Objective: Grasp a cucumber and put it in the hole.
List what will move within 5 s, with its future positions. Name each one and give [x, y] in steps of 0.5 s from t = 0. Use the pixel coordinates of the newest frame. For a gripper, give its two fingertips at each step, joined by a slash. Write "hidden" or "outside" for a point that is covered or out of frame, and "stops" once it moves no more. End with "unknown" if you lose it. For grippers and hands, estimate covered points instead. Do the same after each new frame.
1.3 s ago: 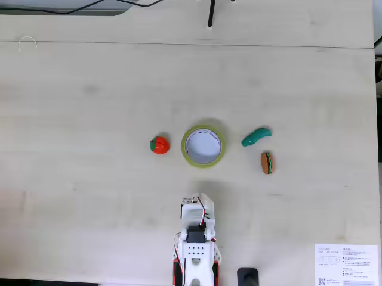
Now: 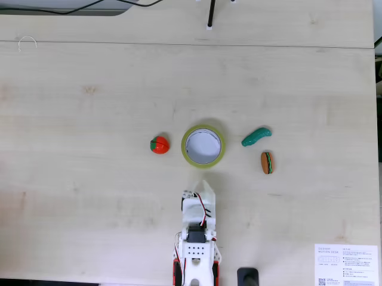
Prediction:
gripper: [203, 183]/[203, 183] [209, 178]/[209, 178] [209, 173]/[209, 173] [215, 163]/[215, 163] [233, 146]/[227, 142] [245, 141]/[236, 128] [255, 141]/[245, 124] [254, 144]/[244, 129] [259, 140]/[251, 128] [262, 138]/[256, 130] [260, 143]/[253, 136]

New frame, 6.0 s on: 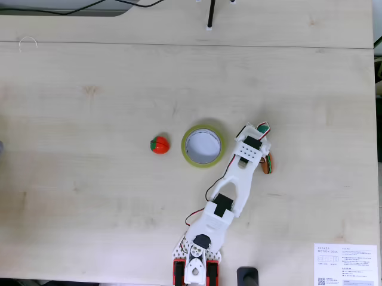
green toy cucumber: [254, 135] [254, 137] [247, 139] [213, 136] [191, 137] hidden hidden hidden [200, 146] stops
gripper: [255, 143]/[252, 140] [254, 145]/[252, 143] [252, 145]/[250, 143] [219, 144]/[216, 142] [195, 147]/[192, 146] [204, 147]/[196, 144] [208, 147]/[187, 139] [206, 168]/[190, 162] [205, 187]/[201, 186] [205, 191]/[204, 191] [205, 190]/[205, 190]

